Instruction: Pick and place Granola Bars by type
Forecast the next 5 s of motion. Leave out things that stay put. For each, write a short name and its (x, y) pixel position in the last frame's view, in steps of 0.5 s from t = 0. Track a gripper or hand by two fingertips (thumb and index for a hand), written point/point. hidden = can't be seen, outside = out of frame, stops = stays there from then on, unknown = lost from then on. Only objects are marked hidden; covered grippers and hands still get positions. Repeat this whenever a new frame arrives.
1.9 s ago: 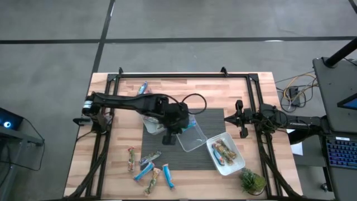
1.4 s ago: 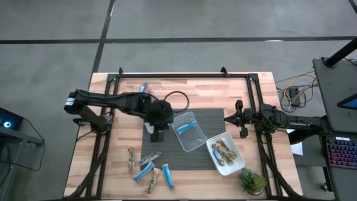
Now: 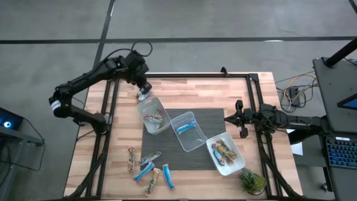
blue and purple granola bar: (142, 90) (142, 90) (142, 90) (142, 90) (142, 90) (142, 90) (142, 90) (142, 90) (144, 84) (153, 75) (166, 83)
human hand: outside (114, 200)/(107, 198) (122, 192)/(117, 181) (125, 185)/(120, 177) (131, 183)/(124, 175) (131, 185)/(126, 178) (130, 187)/(125, 180) (130, 188)/(125, 180) (131, 185)/(126, 178) (134, 195)/(130, 185) (143, 200)/(139, 199)
robot's left gripper: (146, 81)/(146, 81) (141, 77)/(141, 77) (143, 78)/(143, 79) (139, 77)/(144, 79) (139, 82)/(145, 85) (140, 87)/(145, 89) (139, 88)/(145, 90) (141, 89)/(144, 90) (144, 85)/(145, 85) (152, 73)/(153, 74) (166, 82)/(167, 83)

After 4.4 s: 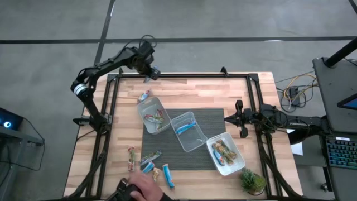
blue and purple granola bar: (151, 74) (165, 79) (173, 96) (181, 109) (186, 119) (189, 126) (190, 128) (191, 132) (191, 138) stops
human hand: (131, 194)/(128, 182) (143, 200)/(139, 199) outside outside outside outside outside outside outside outside outside
robot's left gripper: (150, 74)/(151, 75) (163, 79)/(164, 80) (173, 95)/(174, 96) (180, 110)/(180, 111) (185, 121)/(186, 122) (187, 127)/(188, 129) (189, 130)/(190, 132) (190, 129)/(191, 133) (190, 129)/(191, 132) (190, 132)/(190, 132) (183, 124)/(183, 124)

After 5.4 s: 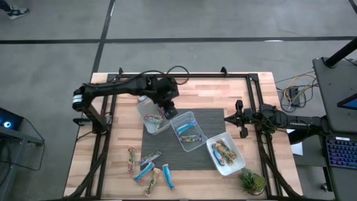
human hand: outside outside (141, 200)/(135, 199) (139, 200)/(133, 199) (135, 200)/(129, 199) (136, 200)/(130, 196) (142, 195)/(137, 191) (145, 193)/(140, 189) stops
robot's left gripper: (174, 108)/(174, 108) (167, 96)/(167, 96) (162, 79)/(162, 79) (155, 71)/(159, 74) (150, 79)/(155, 82) (143, 83)/(149, 86) (143, 86)/(149, 90) (141, 92)/(146, 96) (144, 91)/(149, 95) stops

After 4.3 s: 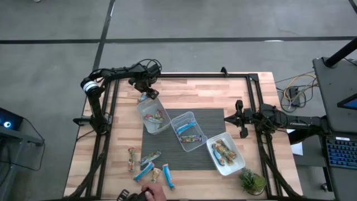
light blue and white granola bar: (144, 96) (144, 96) (144, 96) (144, 96) (144, 97) (144, 97) (144, 97) (145, 94) (146, 90) (148, 87) (150, 91)
human hand: (147, 193)/(142, 189) (147, 192)/(142, 189) (148, 191)/(143, 188) (147, 190)/(142, 186) (145, 189)/(141, 185) (145, 189)/(141, 185) (145, 189)/(142, 185) (146, 189)/(142, 185) (146, 188)/(142, 184) (147, 187)/(142, 183) (154, 198)/(150, 195)
robot's left gripper: (144, 92)/(149, 95) (145, 92)/(150, 96) (145, 92)/(150, 96) (146, 88)/(151, 92) (147, 88)/(152, 92) (148, 89)/(152, 92) (149, 91)/(151, 92) (150, 91)/(150, 92) (149, 89)/(150, 89) (151, 83)/(151, 83) (156, 84)/(156, 85)

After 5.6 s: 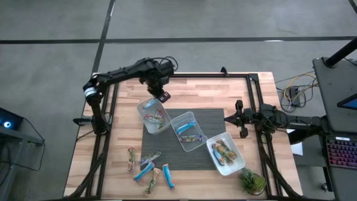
robot's left gripper: (158, 96)/(158, 97) (154, 101)/(155, 101) (152, 99)/(153, 101) (151, 99)/(153, 101) (152, 101)/(152, 101) (148, 104)/(148, 104) (146, 115)/(146, 115) (138, 130)/(138, 130) (138, 140)/(138, 140) (137, 150)/(137, 150) (136, 152)/(136, 152)

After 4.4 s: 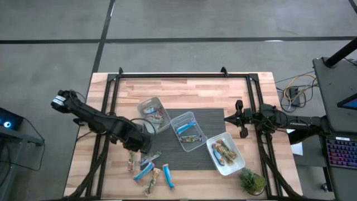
robot's left gripper: (138, 149)/(138, 149) (136, 152)/(136, 152) (133, 154)/(133, 154) (134, 157)/(134, 157) (132, 159)/(137, 160) (130, 157)/(136, 157) (130, 155)/(136, 156) (132, 155)/(138, 156) (132, 156)/(136, 156) stops

